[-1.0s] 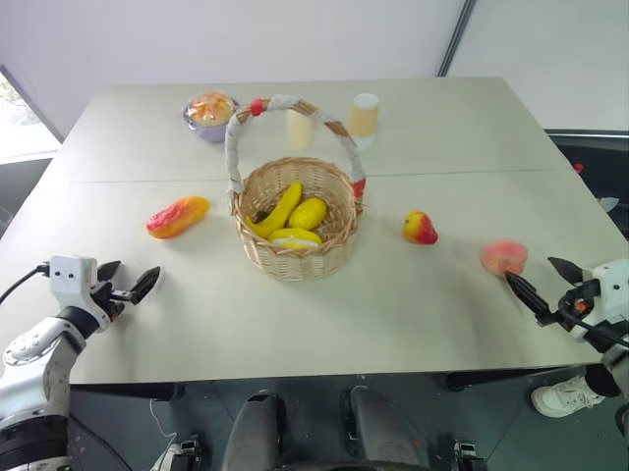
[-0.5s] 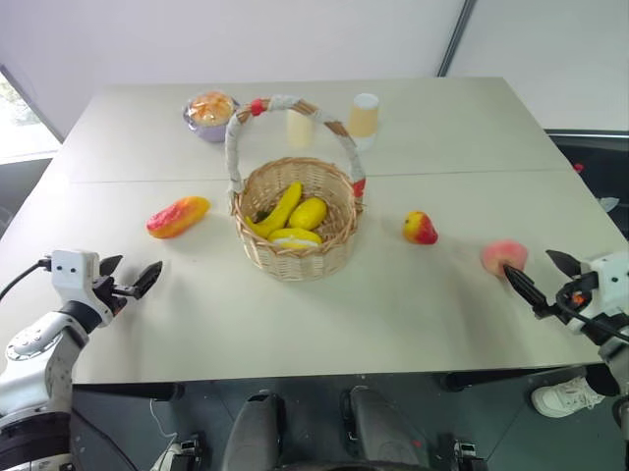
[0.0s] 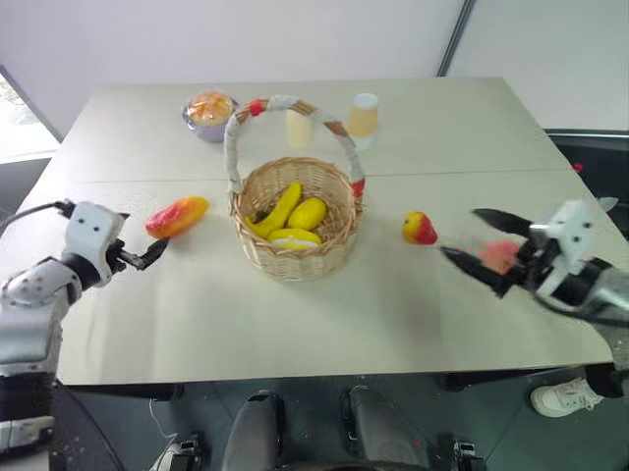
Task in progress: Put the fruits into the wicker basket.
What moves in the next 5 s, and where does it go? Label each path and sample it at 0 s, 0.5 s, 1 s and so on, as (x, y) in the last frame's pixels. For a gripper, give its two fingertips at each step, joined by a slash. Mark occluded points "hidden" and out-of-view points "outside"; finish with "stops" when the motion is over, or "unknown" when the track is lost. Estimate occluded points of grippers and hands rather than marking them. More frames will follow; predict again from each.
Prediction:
red-orange mango: (178, 217) (178, 217) (179, 213) (255, 196) (307, 194) (320, 200) (333, 207) stops
red-yellow pear: (420, 229) (420, 229) (420, 229) (420, 229) (420, 228) (419, 227) (419, 226) (371, 216) (312, 206) (295, 190) (289, 200)
left gripper: (130, 215)/(169, 237) (165, 208)/(191, 233) (165, 205)/(186, 221) (240, 189)/(261, 210) (291, 187)/(313, 216) (298, 202)/(319, 240) (306, 217)/(325, 264) (286, 212)/(307, 256) (259, 206)/(282, 245) (276, 206)/(298, 246) (316, 220)/(334, 266)
right gripper: (471, 211)/(439, 247) (361, 225)/(347, 285) (352, 227)/(337, 287) (369, 213)/(352, 270) (391, 207)/(371, 256) (410, 215)/(387, 245) (429, 222)/(404, 234) (385, 203)/(361, 228) (331, 181)/(307, 224) (365, 183)/(341, 231) (436, 212)/(407, 241)

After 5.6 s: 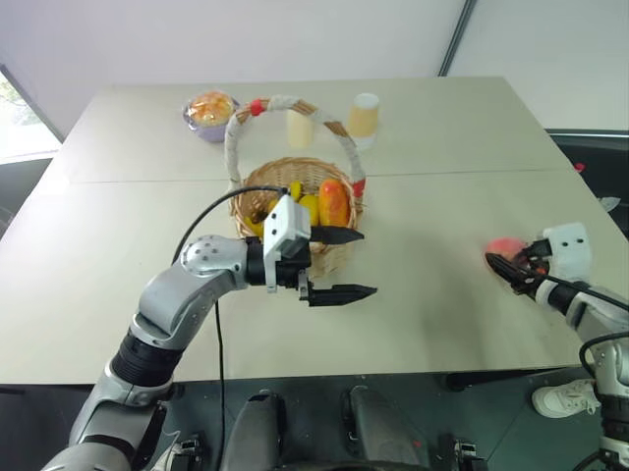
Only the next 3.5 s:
red-orange mango: (333, 207) (336, 206) (336, 204) (334, 201) (335, 198) (389, 188) (528, 182) (535, 184)
red-yellow pear: (282, 212) (284, 213) (286, 215) (284, 216) (284, 212) (334, 188) (473, 164) (478, 167)
pink peach: (506, 256) (379, 215) (315, 208) (331, 222) (332, 219) (381, 205) (509, 190) (515, 192)
wicker basket: (297, 201) (297, 201) (297, 201) (297, 201) (302, 197) (356, 177) (498, 158) (505, 160)
left gripper: (365, 235)/(377, 289) (277, 212)/(298, 254) (244, 204)/(268, 243) (257, 202)/(280, 241) (274, 203)/(297, 242) (279, 207)/(303, 244) (276, 207)/(300, 243) (220, 224)/(249, 246)
right gripper: (520, 247)/(486, 253) (392, 196)/(358, 224) (326, 185)/(298, 228) (347, 191)/(322, 237) (371, 174)/(348, 189) (417, 171)/(408, 175) (558, 176)/(542, 182) (536, 207)/(492, 225)

